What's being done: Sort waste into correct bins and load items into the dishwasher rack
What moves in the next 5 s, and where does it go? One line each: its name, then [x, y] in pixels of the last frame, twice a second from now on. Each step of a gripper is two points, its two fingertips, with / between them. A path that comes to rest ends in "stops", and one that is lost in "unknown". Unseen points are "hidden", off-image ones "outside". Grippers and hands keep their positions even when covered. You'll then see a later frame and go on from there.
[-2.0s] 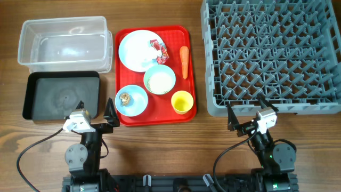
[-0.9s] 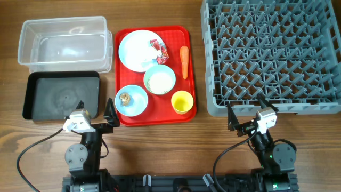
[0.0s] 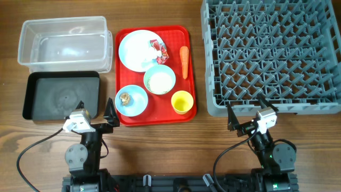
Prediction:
robot's left gripper: [83, 102]/[109, 99] [84, 102]/[110, 99] [81, 103]/[107, 98] [73, 102]/[99, 95] [62, 86]/[92, 79] [76, 47]/[107, 42] [113, 41]/[142, 38] [125, 37]/[152, 31] [142, 42]/[166, 36] [142, 57]/[165, 52] [148, 56]/[158, 54]
robot's right gripper: [228, 105]/[257, 95] [228, 105]/[257, 95] [228, 105]/[257, 95] [231, 102]/[262, 93] [234, 98]/[268, 86] [230, 69]/[264, 53] [219, 45]/[248, 27] [217, 49]/[244, 34] [217, 56]/[243, 43] stops

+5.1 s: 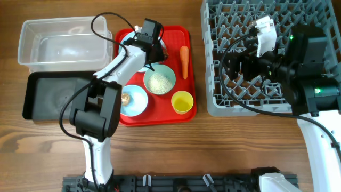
white crumpled napkin: hidden hidden [142, 56] [114, 51] [93, 47] [94, 47] [94, 47] [94, 47] hidden [94, 47] [94, 47]
robot's left gripper: [146, 56]/[159, 53] [149, 56]/[152, 55] [144, 41]/[144, 41] [109, 17]/[109, 17] [69, 40]/[92, 27] [78, 39]/[78, 38] [82, 40]/[103, 29] [113, 47]/[134, 40] [124, 43]/[146, 38] [98, 33]/[99, 33] [69, 45]/[88, 37]

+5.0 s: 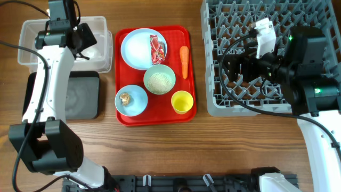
red wrapper: [157, 50] [157, 50] [157, 50] [157, 50] [157, 50] [157, 50] [156, 50] [148, 51] [122, 53] [95, 55] [74, 56]
robot's left gripper: [69, 45]/[88, 37] [67, 47]/[92, 44] [86, 42]/[109, 35] [111, 46]/[130, 42] [130, 39]/[150, 37] [142, 47]/[163, 46] [144, 49]/[163, 47] [152, 48]/[153, 48] [132, 18]/[132, 18] [57, 36]/[65, 30] [54, 48]/[75, 31]

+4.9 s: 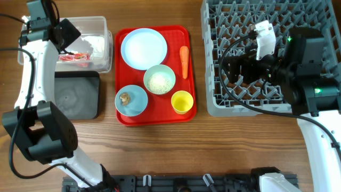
light blue bowl: [132, 100] [132, 100] [132, 100] [132, 100] [132, 100] [116, 97] [97, 93] [78, 89] [65, 80] [62, 77] [59, 85]
brown food scrap: [125, 99] [125, 99] [125, 99] hidden hidden hidden hidden [73, 93] [63, 85] [59, 84] [57, 91]
robot's left gripper: [51, 50]/[72, 33] [76, 55]/[101, 37] [131, 75]/[159, 71] [133, 106]/[159, 104] [140, 104]/[158, 106] [147, 110]/[151, 110] [149, 103]/[149, 103] [103, 75]/[104, 75] [48, 68]/[48, 68] [64, 64]/[64, 64] [52, 72]/[52, 72]
robot's right gripper: [218, 62]/[244, 50] [217, 58]/[244, 45] [216, 56]/[242, 43] [216, 57]/[241, 45] [216, 58]/[241, 46] stops

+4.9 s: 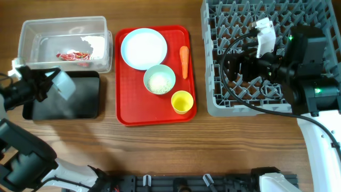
light blue bowl: [62, 84] [50, 86] [44, 79] [43, 79] [84, 75] [119, 81] [132, 99] [134, 100] stops
brown food scrap: [59, 91] [49, 94] [41, 90] [37, 101] [42, 103] [46, 102] stops
robot's left gripper: [59, 70]/[59, 70] [45, 71]/[45, 71] [42, 66]/[42, 66] [46, 70]/[46, 70] [93, 53]/[93, 53] [143, 86]/[143, 86] [149, 99]/[149, 99] [143, 102]/[151, 103] [153, 55]/[173, 59] [171, 72]/[186, 79] [172, 76]/[182, 81]
robot's right gripper: [216, 60]/[241, 48] [215, 60]/[241, 49] [215, 61]/[241, 49] [215, 62]/[241, 51] [215, 62]/[241, 50] [216, 63]/[241, 52] [217, 65]/[243, 54] stops

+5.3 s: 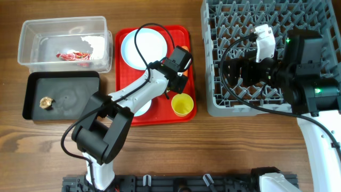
green bowl: hidden [157, 74] [149, 71] [124, 87] [97, 89] [81, 87] [74, 91] [70, 92] [69, 83] [66, 74] [64, 74]
white rice: hidden hidden [145, 74] [122, 89] [93, 92] [76, 92] [69, 97] [65, 104] [69, 104] [73, 101] [73, 101]
robot's left gripper: [174, 81]/[176, 82] [172, 77]/[172, 77] [170, 63]/[170, 63] [136, 78]/[136, 77] [107, 82]/[107, 82] [83, 73]/[83, 73] [78, 79]/[78, 79] [67, 80]/[67, 80] [65, 71]/[65, 71] [54, 64]/[53, 64] [51, 64]/[51, 64]

